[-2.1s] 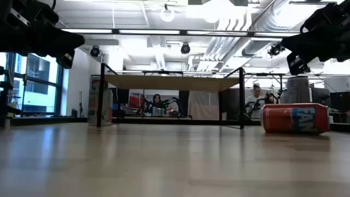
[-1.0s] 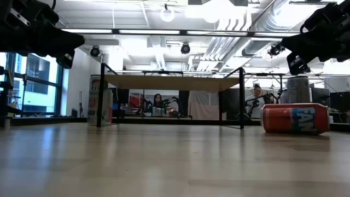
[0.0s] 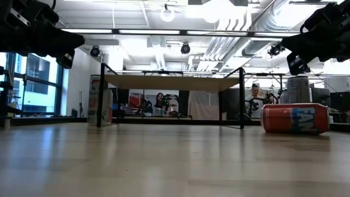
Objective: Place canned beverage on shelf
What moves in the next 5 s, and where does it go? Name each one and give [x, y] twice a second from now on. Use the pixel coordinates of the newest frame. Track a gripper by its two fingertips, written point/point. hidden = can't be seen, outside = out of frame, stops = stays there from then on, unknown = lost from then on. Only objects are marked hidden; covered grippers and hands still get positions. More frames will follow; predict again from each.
robot's right gripper: [282, 44]/[282, 44] [282, 44]/[282, 44] [282, 44]/[282, 44] [282, 44]/[282, 44] [282, 44]/[282, 44] [282, 44]/[282, 44] [278, 10]/[278, 10] [274, 1]/[273, 5] outside/[263, 27] [265, 24]/[283, 41] [277, 54]/[290, 65]

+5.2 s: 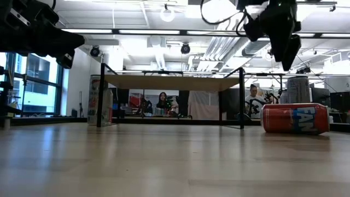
orange Fanta can: [295, 119] [296, 119] [296, 119] [290, 110] [261, 69] [231, 27] [221, 23] [219, 20] [219, 18] [207, 16] [201, 15]
robot's left gripper: [85, 41]/[84, 41] [85, 41]/[84, 41] [85, 41]/[84, 41] [85, 41]/[84, 41] [85, 41]/[84, 41] [82, 6]/[82, 6] outside outside outside [167, 17]/outside [177, 4]/outside
robot's right gripper: [278, 63]/[285, 72] [302, 88]/[308, 93] [303, 115]/[313, 117] [303, 119]/[312, 121] [290, 92]/[294, 98] [239, 24]/[242, 42] [228, 20]/[233, 39] [227, 16]/[231, 37] [228, 13]/[230, 35] [213, 7]/[214, 30] [211, 15]/[213, 35]

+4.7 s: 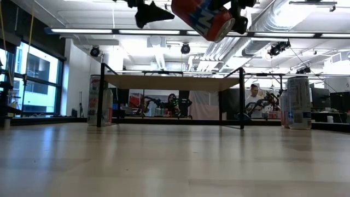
orange Fanta can: [202, 16] [200, 14] [199, 15] [199, 16] [198, 16] [198, 17] [188, 18] [175, 19] hidden hidden hidden
robot's left gripper: [176, 15]/outside [179, 13]/outside [188, 16]/outside [193, 18]/outside [194, 18]/outside [194, 17]/outside [190, 23]/[190, 6] [162, 4]/outside outside outside outside
robot's right gripper: [212, 12]/[213, 34] [208, 11]/[210, 32] [208, 12]/[209, 33] [207, 13]/[208, 34] [207, 13]/[208, 34] [207, 9]/[208, 35] [208, 9]/[209, 35] [216, 3]/[219, 27] outside/[199, 25] outside outside

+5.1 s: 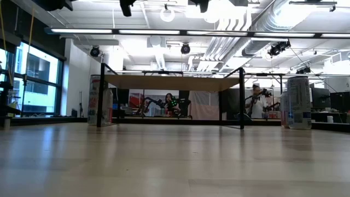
orange Fanta can: hidden hidden hidden [201, 5] [217, 49] [214, 56] [213, 57] [214, 57] stops
robot's left gripper: outside outside outside outside outside outside [149, 20]/[153, 0] [180, 55]/[181, 55] [200, 64]/[200, 64] [200, 64]/[200, 64] [192, 66]/[192, 66]
robot's right gripper: outside outside outside outside/[209, 7] [211, 42]/[222, 47] [207, 50]/[219, 56] [207, 50]/[219, 56] [207, 50]/[218, 56] [208, 50]/[219, 56] [206, 50]/[220, 57] [204, 50]/[218, 57]

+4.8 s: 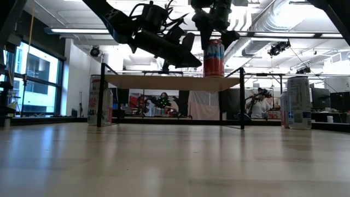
orange Fanta can: [214, 59] [218, 60] [218, 60] [218, 60] [218, 60] [218, 60] [218, 61] [218, 63] [217, 65] stops
robot's left gripper: [200, 65]/[200, 65] [176, 57]/[176, 57] [164, 27]/[164, 27] outside outside outside outside outside outside outside outside
robot's right gripper: [204, 50]/[219, 57] [208, 46]/[220, 53] [219, 22]/[229, 31] [244, 11]/[248, 17] [227, 41]/[227, 41] [216, 57]/[216, 57] [217, 60]/[217, 60] [217, 62]/[217, 62] [217, 64]/[217, 64] [216, 64]/[216, 64] [212, 52]/[212, 52]

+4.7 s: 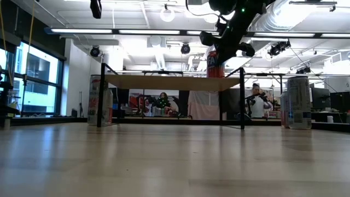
robot's right gripper: [214, 66]/[214, 66] [211, 22]/[211, 22] outside outside outside outside outside outside outside outside outside

